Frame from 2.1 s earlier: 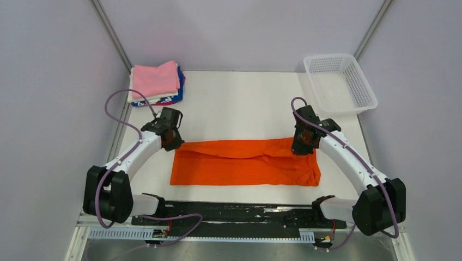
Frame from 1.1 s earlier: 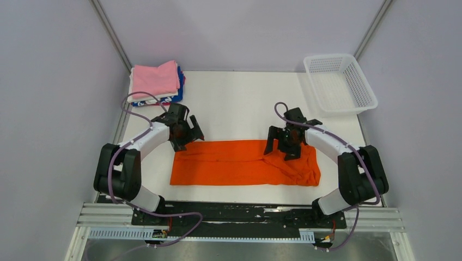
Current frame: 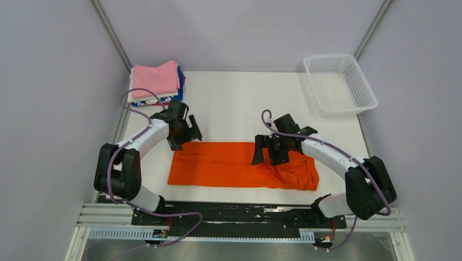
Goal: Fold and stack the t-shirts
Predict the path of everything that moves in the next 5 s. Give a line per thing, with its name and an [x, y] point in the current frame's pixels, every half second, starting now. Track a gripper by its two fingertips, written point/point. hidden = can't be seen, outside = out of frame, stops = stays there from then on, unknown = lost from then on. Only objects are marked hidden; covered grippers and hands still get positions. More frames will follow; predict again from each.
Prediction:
orange t-shirt: [243, 165] [243, 165] [243, 161] [241, 149] [242, 128] [241, 127] [241, 127] [241, 127] [241, 128] [239, 134] [240, 121]
robot's left gripper: [183, 148]/[201, 140] [185, 148]/[203, 140] [192, 157]/[209, 151] [193, 163]/[210, 156] [221, 165]/[238, 162] [227, 163]/[246, 163] [200, 167]/[219, 164] [207, 173]/[218, 172] [217, 173]/[217, 173] [216, 181]/[216, 181] [225, 148]/[225, 148]
robot's right gripper: [252, 164]/[270, 165] [254, 164]/[271, 165] [276, 160]/[292, 174] [272, 117]/[287, 128] [250, 84]/[264, 89] [242, 78]/[257, 79] [255, 118]/[272, 121] [248, 174]/[262, 174] [255, 182]/[258, 183] [256, 188]/[257, 188] [257, 148]/[257, 148]

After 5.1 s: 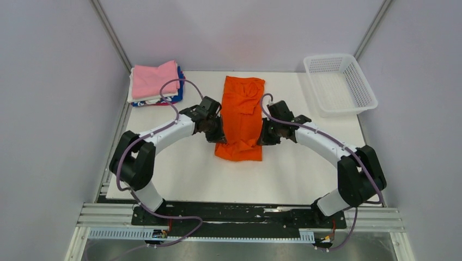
orange t-shirt: [240, 119] [241, 114] [241, 111] [241, 111] [241, 111] [241, 111] [241, 122] [240, 138] [240, 137] [240, 133] [240, 133]
robot's left gripper: [226, 142]/[226, 142] [224, 118]/[224, 118] [221, 111]/[223, 110] [206, 112]/[222, 105] [210, 144]/[221, 139] [217, 142]/[218, 142] [212, 158]/[212, 158] [211, 139]/[211, 139] [219, 113]/[219, 113] [223, 109]/[223, 109] [217, 106]/[233, 101]
robot's right gripper: [258, 143]/[258, 143] [260, 119]/[260, 120] [261, 111]/[263, 112] [258, 115]/[274, 121] [254, 139]/[265, 143] [256, 145]/[259, 146] [258, 161]/[258, 161] [260, 147]/[261, 148] [266, 128]/[266, 128] [267, 122]/[267, 122] [260, 110]/[273, 119]

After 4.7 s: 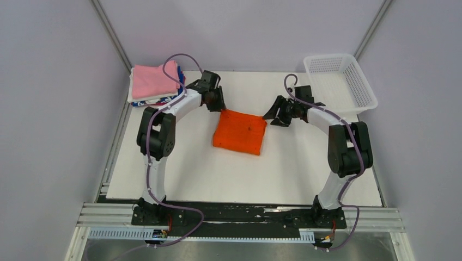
orange t-shirt: [240, 133] [240, 133] [239, 134] [239, 135] [238, 136] [238, 136] [229, 130] [200, 109] [181, 83] [167, 67] [159, 69]
robot's left gripper: [221, 110]/[226, 109] [222, 116]/[238, 112] [226, 142]/[239, 136] [221, 140]/[235, 136] [208, 133]/[223, 128] [228, 134]/[229, 134] [214, 124]/[214, 124] [187, 98]/[187, 98] [178, 76]/[178, 76] [167, 56]/[167, 56] [154, 56]/[154, 56]
robot's right gripper: [264, 117]/[271, 122] [252, 116]/[263, 125] [245, 144]/[255, 154] [253, 144]/[265, 151] [264, 132]/[279, 139] [272, 131]/[289, 138] [281, 129]/[299, 135] [287, 130]/[306, 137] [291, 129]/[311, 137] [297, 127]/[317, 136] [300, 127]/[320, 137]

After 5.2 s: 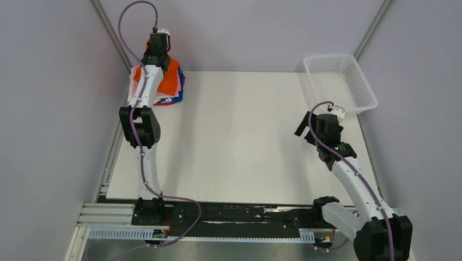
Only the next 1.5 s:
robot's left gripper: [150, 61]/[150, 61] [130, 68]/[149, 67] [149, 84]/[166, 81] [159, 82]/[177, 79]

